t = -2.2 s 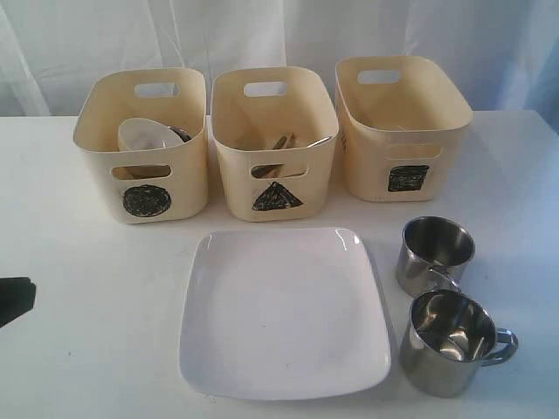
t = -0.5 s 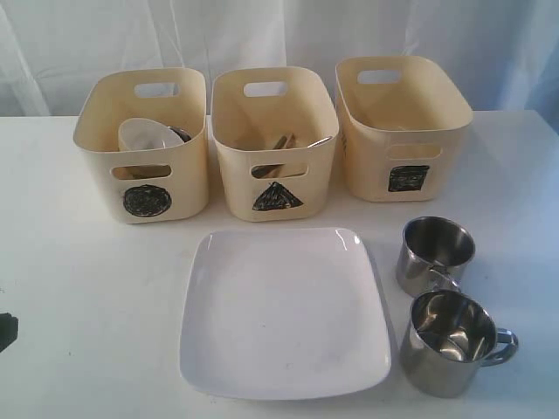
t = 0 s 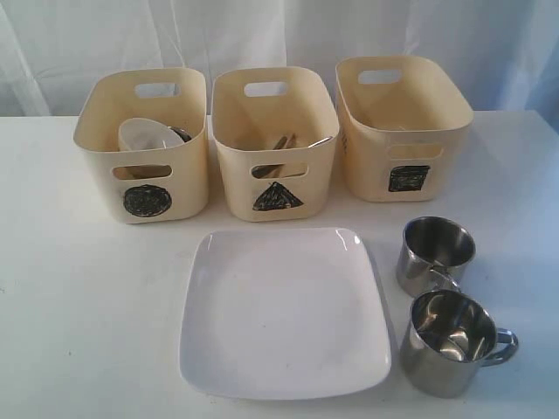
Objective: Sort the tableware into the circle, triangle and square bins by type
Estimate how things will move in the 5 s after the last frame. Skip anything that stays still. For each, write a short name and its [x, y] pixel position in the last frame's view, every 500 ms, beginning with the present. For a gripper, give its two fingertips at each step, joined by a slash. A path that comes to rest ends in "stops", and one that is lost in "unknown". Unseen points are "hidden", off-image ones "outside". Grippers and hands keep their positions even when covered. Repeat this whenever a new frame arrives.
robot's right gripper: outside [511, 220]/[511, 220] [422, 241]/[462, 232] [404, 270]/[442, 264] [456, 301]/[489, 280] [492, 360]/[488, 313] [487, 348]/[476, 299] [489, 366]/[479, 316] [485, 362]/[475, 314] [480, 362]/[471, 316] [478, 370]/[468, 325]

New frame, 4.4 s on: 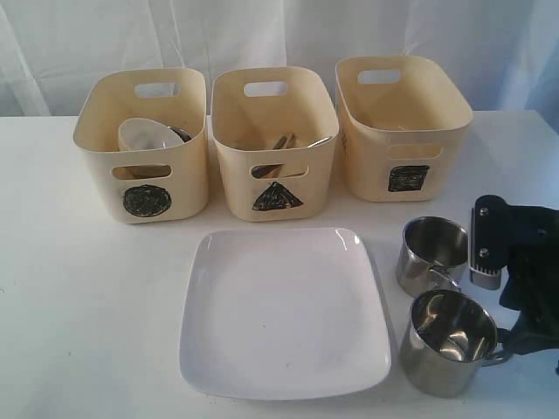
steel mug with solid handle: [452, 343] [451, 342] [450, 341] [451, 334] [452, 312] [401, 238] [318, 127] [205, 93] [164, 86] [140, 88] [146, 82]
robot's right gripper: [482, 365]/[472, 318] [478, 369]/[468, 324] [475, 361]/[470, 338] [480, 359]/[475, 340] [482, 338]/[477, 318] [436, 295]/[436, 277] [322, 196]/[327, 180] [186, 174]/[193, 160] [141, 154]/[149, 142] [113, 162]/[121, 150] [114, 158]/[124, 148]

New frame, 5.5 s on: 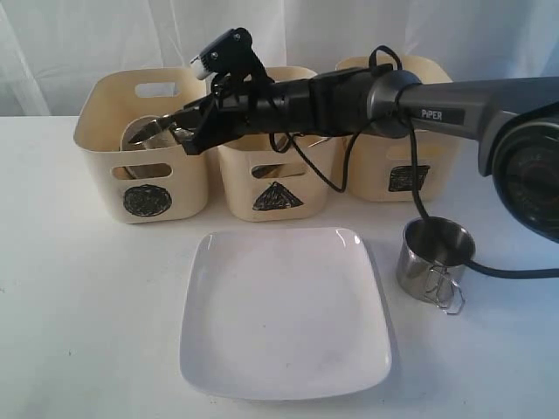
steel mug with wire handle: [436, 262] [436, 262] [436, 262] [436, 262] [436, 262] [436, 262] [436, 262] [437, 253] [423, 189] [330, 44] [231, 31]
robot's right gripper: [113, 157]/[125, 147] [98, 121]/[108, 112] [141, 121]/[141, 121] [262, 139]/[262, 139] [362, 281]/[382, 265] [392, 302]/[434, 281] [380, 328]/[417, 309] [400, 331]/[404, 329] [388, 268]/[392, 266] [262, 136]/[265, 134] [172, 128]/[174, 125]

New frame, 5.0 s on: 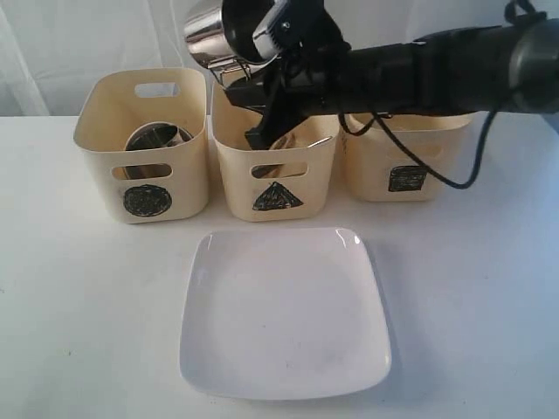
steel mug with solid handle: [156, 148] [156, 148] [156, 148] [156, 148] [156, 148] [153, 148] [140, 149] [143, 144] [151, 141] [157, 141] [157, 141]
steel mug with wire handle: [231, 31] [203, 35] [182, 53] [164, 75] [168, 83] [164, 92] [161, 128] stops
robot's right gripper: [172, 128]/[174, 125] [142, 129]/[143, 127] [110, 145]/[112, 142] [113, 170]/[114, 167] [116, 178]/[118, 175] [110, 178]/[115, 172] [99, 148]/[104, 143] [141, 111]/[141, 111] [234, 156]/[234, 156] [336, 313]/[336, 313] [352, 387]/[372, 380]

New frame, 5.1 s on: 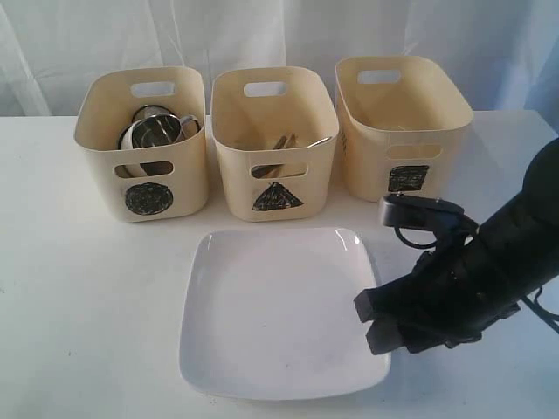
white square plate: [285, 314] [285, 314] [283, 314] [281, 314] [277, 314] [272, 314] [271, 310] [272, 303] [274, 295] [277, 287] [281, 267]
robot's right gripper: [344, 383]/[377, 373] [335, 363]/[374, 358] [334, 368]/[372, 366] [323, 371]/[357, 375] [329, 369]/[341, 371] [330, 343]/[337, 343] [330, 334]/[334, 334] [330, 320]/[332, 320] [331, 309]/[333, 309] [332, 293]/[335, 292] [334, 272]/[337, 272]

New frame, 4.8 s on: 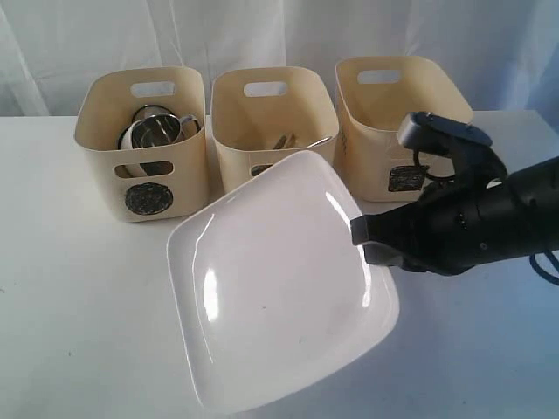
white square plate: [279, 283] [284, 242] [312, 181] [363, 115] [393, 89] [423, 63] [436, 58] [422, 84] [411, 105] stops
robot's right gripper: [333, 281]/[336, 281] [335, 261]/[338, 261] [362, 184]/[366, 184] [409, 76]/[412, 76] outside outside [445, 12]/[448, 12] [431, 9]/[452, 6] [416, 4]/[416, 4] [383, 147]/[383, 147] [426, 267]/[426, 267]

